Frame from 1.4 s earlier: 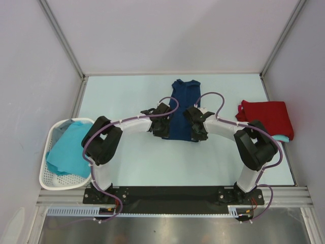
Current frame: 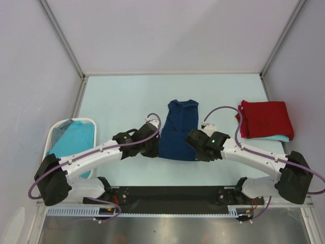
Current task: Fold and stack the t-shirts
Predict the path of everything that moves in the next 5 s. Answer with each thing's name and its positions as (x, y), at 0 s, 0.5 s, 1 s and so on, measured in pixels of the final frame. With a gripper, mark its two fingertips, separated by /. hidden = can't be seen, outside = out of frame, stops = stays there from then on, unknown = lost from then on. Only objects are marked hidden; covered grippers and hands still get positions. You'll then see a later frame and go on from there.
navy blue t-shirt: (180, 132) (181, 125) (180, 120) (180, 117) (180, 115) (180, 114) stops
robot's left gripper: (158, 153)/(158, 153) (164, 133)/(164, 133) (164, 113)/(164, 113) (167, 103)/(167, 103) (170, 95)/(170, 95) (169, 97)/(169, 97) (167, 95)/(170, 95) (160, 103)/(165, 103) (159, 116)/(164, 116) stops
robot's right gripper: (201, 157)/(201, 157) (200, 139)/(200, 139) (202, 119)/(202, 119) (200, 111)/(200, 111) (202, 106)/(202, 106) (200, 104)/(200, 104) (196, 102)/(207, 104) (189, 103)/(200, 104) (184, 109)/(192, 110) (185, 109)/(195, 110) (181, 94)/(191, 96)

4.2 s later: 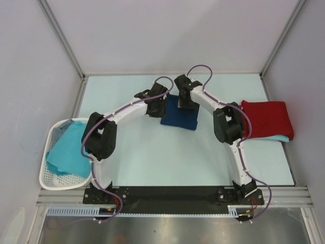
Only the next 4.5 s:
robot's left gripper: (159, 117)/(164, 117) (159, 116)/(164, 116) (158, 118)/(162, 118) (157, 121)/(162, 121) (157, 124)/(162, 124) (155, 125)/(160, 125) (154, 124)/(159, 124) (153, 127)/(158, 128) (152, 128)/(157, 128) (155, 132)/(160, 132)
robot's right gripper: (183, 109)/(193, 110) (183, 98)/(194, 99) (181, 103)/(191, 105) (181, 102)/(191, 104) (178, 108)/(189, 109) (178, 117)/(188, 117) (172, 100)/(183, 100) (175, 111)/(185, 111) (173, 106)/(184, 106) (179, 100)/(188, 101)

